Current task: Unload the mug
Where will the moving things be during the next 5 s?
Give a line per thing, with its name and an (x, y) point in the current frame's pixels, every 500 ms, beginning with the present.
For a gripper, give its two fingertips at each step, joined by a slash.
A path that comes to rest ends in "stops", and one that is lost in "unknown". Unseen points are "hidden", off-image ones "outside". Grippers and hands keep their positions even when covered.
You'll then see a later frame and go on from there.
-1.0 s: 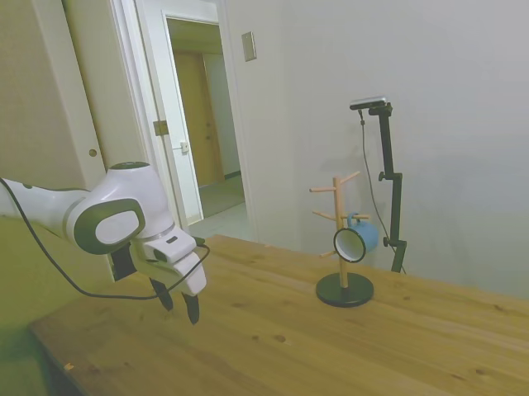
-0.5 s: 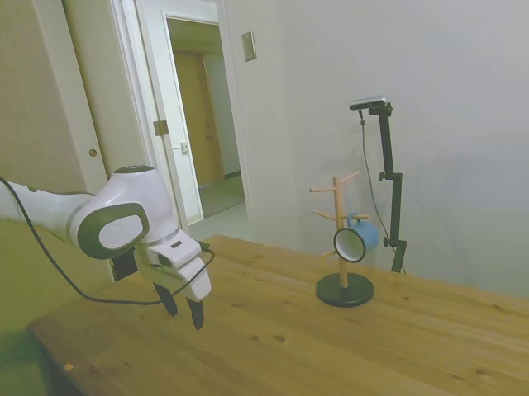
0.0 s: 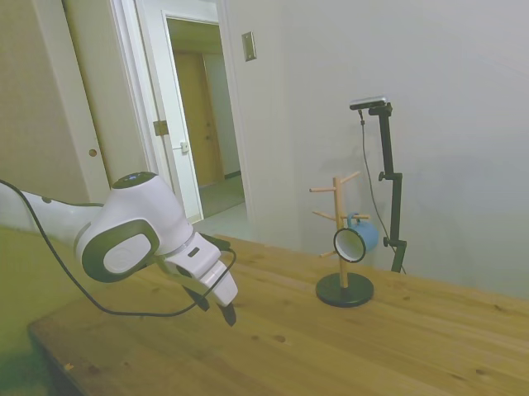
gripper: (231, 322)/(207, 308) (279, 303)/(254, 289) (318, 278)/(290, 266) (355, 273)/(327, 260) (377, 271)/(348, 259) (375, 266)/(347, 256) (376, 258)/(348, 250) (377, 250)/(350, 243) (380, 243)/(353, 237) (378, 242)/(355, 238) (371, 240)/(358, 238)

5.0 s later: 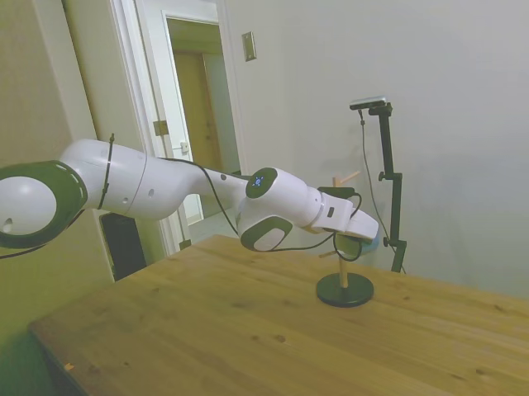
blue mug: (357, 239) (354, 235) (354, 233) (362, 238) (358, 247) (323, 264) (264, 287) (229, 303) (225, 316) (236, 321) (241, 323)
gripper: (371, 240)/(358, 238) (367, 241)/(365, 240) (367, 236)/(367, 236) (376, 238)/(376, 238) (382, 243)/(382, 243) (342, 253)/(342, 253) (278, 288)/(278, 288) (236, 291)/(236, 291) (236, 316)/(236, 316) (252, 324)/(252, 324) (255, 328)/(255, 328)

